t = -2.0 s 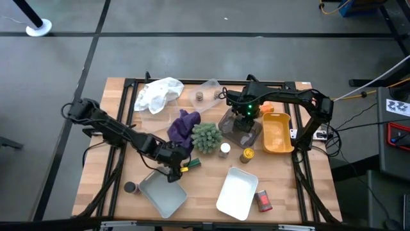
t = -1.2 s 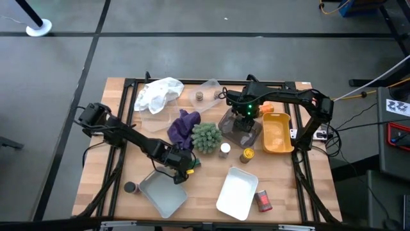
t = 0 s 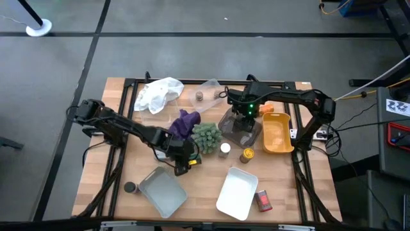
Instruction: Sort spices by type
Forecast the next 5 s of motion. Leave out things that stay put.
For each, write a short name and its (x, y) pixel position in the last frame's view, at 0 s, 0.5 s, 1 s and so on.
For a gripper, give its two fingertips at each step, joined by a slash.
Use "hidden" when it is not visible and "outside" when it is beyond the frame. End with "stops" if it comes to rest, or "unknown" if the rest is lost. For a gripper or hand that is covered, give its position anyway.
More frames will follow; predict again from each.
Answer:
green-capped spice bottle: (192, 159) (201, 139) (209, 126) (210, 125) (210, 125) (211, 126) (211, 126) (211, 127) (213, 127) (223, 125) (232, 123)
robot's left gripper: (188, 158)/(189, 163) (202, 142)/(203, 147) (206, 127)/(206, 132) (207, 126)/(207, 131) (206, 126)/(207, 131) (207, 126)/(207, 131) (207, 125)/(208, 130) (208, 125)/(208, 130) (210, 124)/(210, 129) (218, 119)/(218, 125) (228, 120)/(226, 125)
robot's right gripper: (248, 124)/(250, 119) (252, 118)/(253, 111) (231, 109)/(231, 102) (224, 120)/(223, 114) (221, 121)/(218, 112) (215, 123)/(213, 111) (220, 126)/(218, 114) (222, 129)/(221, 117) (230, 124)/(229, 112) (236, 107)/(237, 93) (248, 101)/(251, 87)

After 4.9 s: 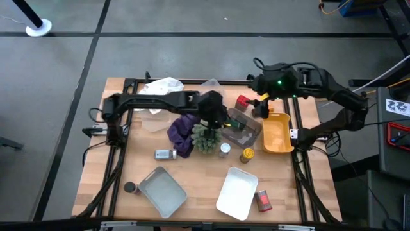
green-capped spice bottle: (231, 123) (236, 126) (234, 129) stops
robot's left gripper: (226, 119)/(225, 124) (228, 117)/(226, 121) (227, 120)/(223, 124) (230, 124)/(226, 126) (230, 124)/(225, 126) (230, 124)/(225, 126) (233, 127)/(228, 129) (233, 126)/(227, 128) (234, 126)/(229, 128) stops
robot's right gripper: (246, 101)/(249, 87) (255, 103)/(260, 90) (249, 113)/(254, 102) (246, 118)/(250, 107) (246, 119)/(249, 108) (247, 120)/(250, 109) stops

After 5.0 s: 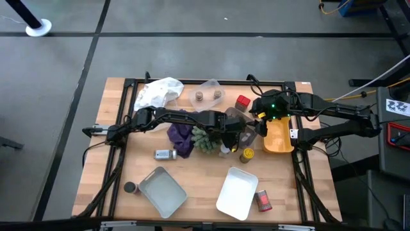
red rectangular spice tin: (242, 103) (242, 103) (242, 103) (242, 103) (242, 103) (242, 103) (242, 103) (244, 99) (250, 94) (264, 101) (272, 119)
robot's left gripper: (236, 126)/(229, 129) (237, 125)/(230, 129) (231, 113)/(226, 120) (216, 112)/(211, 119) (210, 100)/(207, 108) (207, 95)/(205, 102) (210, 97)/(208, 104) (195, 90)/(195, 97) (179, 88)/(181, 96) (179, 100)/(181, 106) (183, 109)/(184, 116)
robot's right gripper: (247, 123)/(249, 112) (247, 123)/(249, 112) (247, 119)/(251, 108) (251, 103)/(257, 94) (244, 100)/(250, 92) (241, 104)/(246, 96) (242, 104)/(246, 98) (244, 103)/(249, 97) (248, 95)/(253, 89) (260, 102)/(266, 97) (273, 118)/(281, 113)

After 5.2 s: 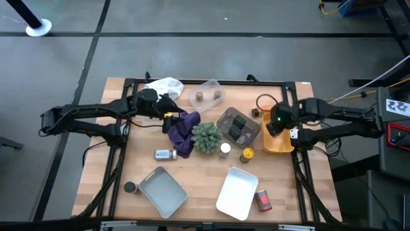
red rectangular spice tin: (276, 127) (274, 132) stops
robot's left gripper: (184, 112)/(185, 119) (186, 118)/(186, 126) stops
robot's right gripper: (273, 127)/(281, 123) (268, 130)/(276, 127) (267, 130)/(275, 127) (265, 133)/(276, 128) (263, 131)/(274, 126) (257, 147)/(267, 141) (262, 176)/(271, 169) (262, 195)/(270, 187) (259, 200)/(267, 192) (258, 200)/(267, 192) (260, 205)/(269, 198)

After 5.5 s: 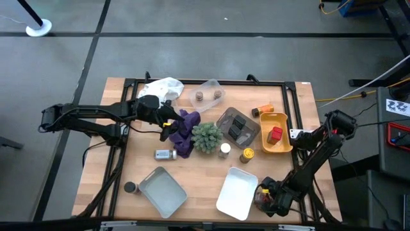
robot's right gripper: (266, 209)/(274, 200) (268, 208)/(273, 201) (270, 205)/(270, 204) (272, 206)/(275, 201) (279, 207)/(282, 201) (279, 202)/(282, 196) (275, 190)/(278, 184) (276, 186)/(279, 180) (275, 182)/(278, 176) (272, 179)/(276, 172) (273, 179)/(277, 172)

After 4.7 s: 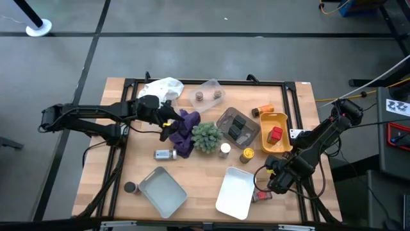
robot's left gripper: (185, 120)/(184, 128) (176, 115)/(176, 123) (161, 113)/(162, 122) (159, 115)/(160, 123) (159, 122)/(160, 129) stops
robot's right gripper: (272, 178)/(275, 172) (274, 178)/(277, 172) (274, 179)/(278, 173) (274, 179)/(277, 172) (274, 179)/(277, 172) (274, 179)/(277, 172) (271, 176)/(274, 169) (268, 177)/(270, 170) (266, 194)/(268, 179) (265, 199)/(267, 182) (265, 202)/(266, 186)

